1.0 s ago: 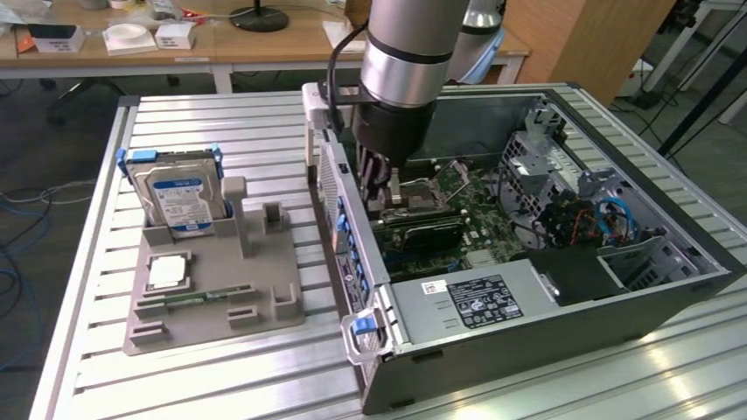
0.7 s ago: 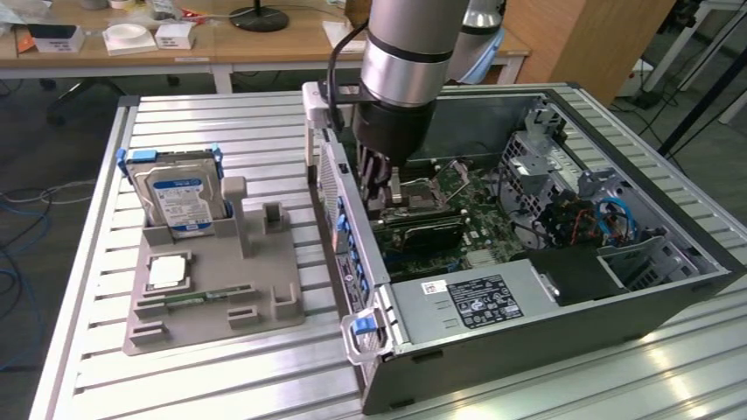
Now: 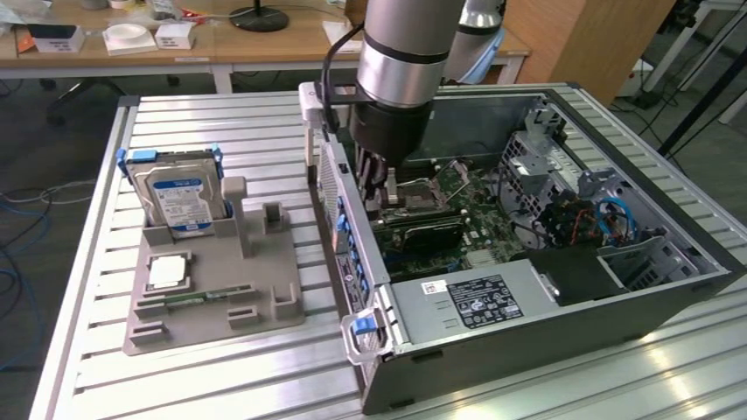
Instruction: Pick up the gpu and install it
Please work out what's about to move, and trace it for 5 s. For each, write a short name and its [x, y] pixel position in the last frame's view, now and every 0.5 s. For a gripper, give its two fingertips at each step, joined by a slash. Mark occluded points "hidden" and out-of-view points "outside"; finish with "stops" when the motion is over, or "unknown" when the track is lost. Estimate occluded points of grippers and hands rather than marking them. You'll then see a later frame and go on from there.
gripper: [366, 219]/[366, 219] [366, 221]/[367, 221] [368, 222]/[368, 222] [377, 220]/[377, 220] [392, 219]/[392, 219] [408, 220]/[408, 220] [422, 222]/[422, 222] [430, 225]/[430, 225] stops

